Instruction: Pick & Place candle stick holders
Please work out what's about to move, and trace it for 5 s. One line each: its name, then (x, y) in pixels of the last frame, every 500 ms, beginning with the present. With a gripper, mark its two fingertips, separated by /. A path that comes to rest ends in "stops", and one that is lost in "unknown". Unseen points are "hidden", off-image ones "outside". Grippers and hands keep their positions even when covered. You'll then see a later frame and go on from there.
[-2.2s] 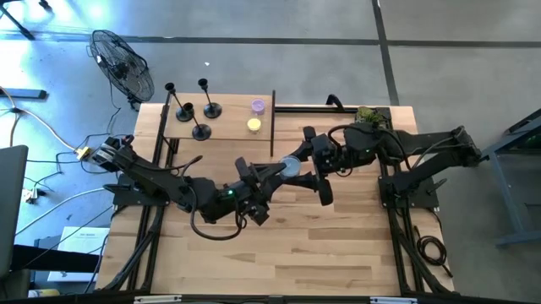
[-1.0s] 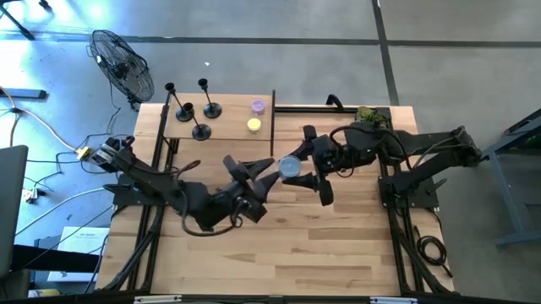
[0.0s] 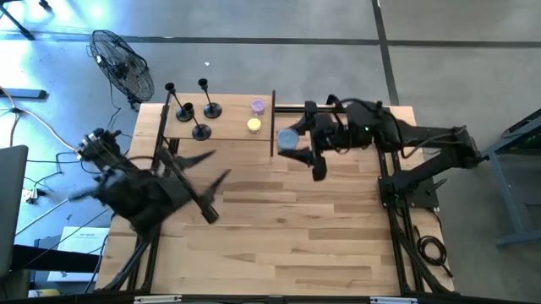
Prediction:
blue candle jar: (287, 140) (287, 146) (288, 155) (288, 160) (290, 165) stops
robot's left gripper: (220, 151)/(233, 169) (193, 128)/(202, 141) (199, 158)/(197, 169) (239, 159)/(243, 174) (266, 164)/(270, 178) (256, 148)/(266, 166) (266, 165)/(271, 184) (281, 163)/(284, 180) (278, 169)/(281, 185) (279, 165)/(281, 182) (290, 165)/(292, 181)
robot's right gripper: (278, 152)/(276, 135) (279, 158)/(277, 141) (280, 167)/(277, 150) (281, 172)/(277, 154) (283, 178)/(278, 161) stops

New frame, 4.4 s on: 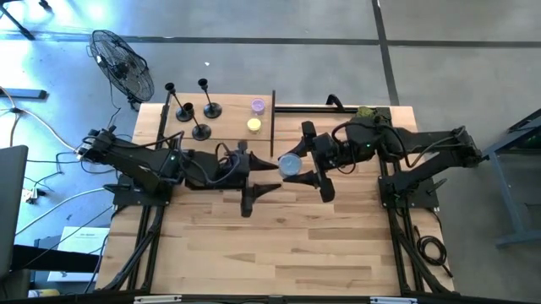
robot's left gripper: (279, 169)/(282, 186) (289, 163)/(291, 180) (292, 163)/(294, 180) (292, 169)/(293, 187) (293, 167)/(293, 192) (294, 162)/(295, 190) (292, 156)/(296, 183) (291, 152)/(297, 179) (293, 154)/(299, 180) (293, 151)/(299, 177) (294, 148)/(301, 174)

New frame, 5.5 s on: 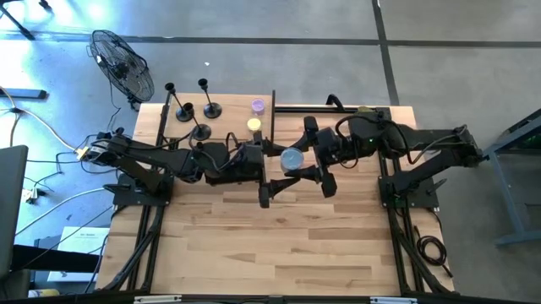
robot's left gripper: (296, 144)/(301, 171) (296, 147)/(301, 168) (298, 150)/(301, 169) (298, 153)/(301, 169) (299, 158)/(300, 167) (299, 161)/(300, 170) (299, 159)/(300, 175) (300, 164)/(299, 182) (300, 168)/(299, 186) (300, 171)/(298, 188) (299, 167)/(299, 184)

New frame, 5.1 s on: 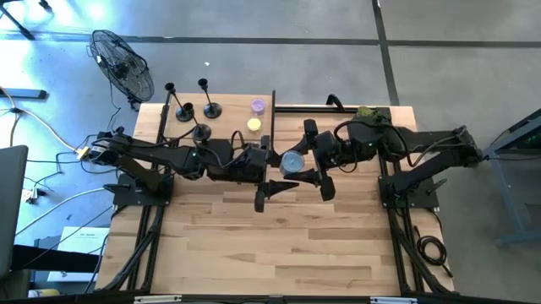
robot's left gripper: (299, 166)/(299, 183) (299, 164)/(300, 181) (299, 163)/(300, 180) (299, 163)/(300, 180) (299, 162)/(300, 179) (298, 160)/(299, 177) (297, 156)/(299, 173) (297, 154)/(299, 171) (296, 149)/(299, 166) stops

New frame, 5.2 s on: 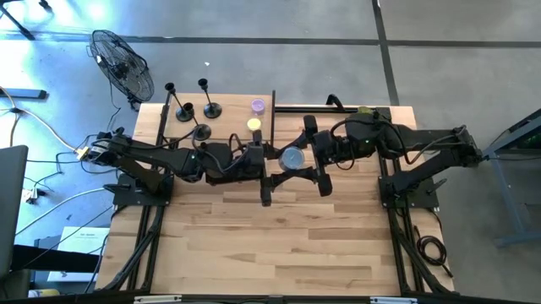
blue candle jar: (292, 159) (292, 158) (292, 159) (292, 156) (294, 155) (296, 155) (298, 159) (300, 163) (301, 166) stops
robot's left gripper: (296, 149)/(299, 165) (295, 147)/(299, 163) (295, 147)/(299, 164) (295, 147)/(299, 163) (295, 146)/(299, 163) (295, 148)/(299, 165) (296, 150)/(299, 166) (298, 155)/(300, 172) (300, 160)/(301, 177) (311, 162)/(312, 179) (312, 163)/(312, 180)

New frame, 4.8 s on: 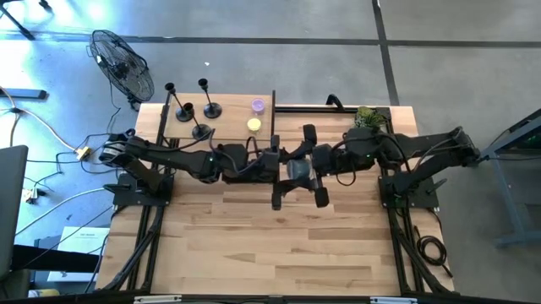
blue candle jar: (300, 169) (300, 169) (299, 168) (298, 167) (295, 168) (291, 168) (287, 177) (286, 178) (286, 179) (286, 181) (285, 184)
robot's left gripper: (311, 162)/(312, 179) (311, 163)/(312, 181) (311, 163)/(312, 180) (311, 162)/(312, 180) (311, 162)/(312, 180) (307, 163)/(306, 181) (303, 176)/(299, 194) (303, 175)/(299, 193) (303, 176)/(299, 193) (303, 181)/(298, 198) (302, 183)/(296, 200)
robot's right gripper: (278, 182)/(276, 163) (278, 179)/(276, 160) (278, 180)/(276, 160) (280, 180)/(278, 159) (287, 175)/(284, 153) (315, 186)/(311, 165) (321, 174)/(323, 155) (322, 190)/(321, 171) (336, 224)/(329, 208) (333, 247)/(324, 232) (328, 241)/(318, 220)

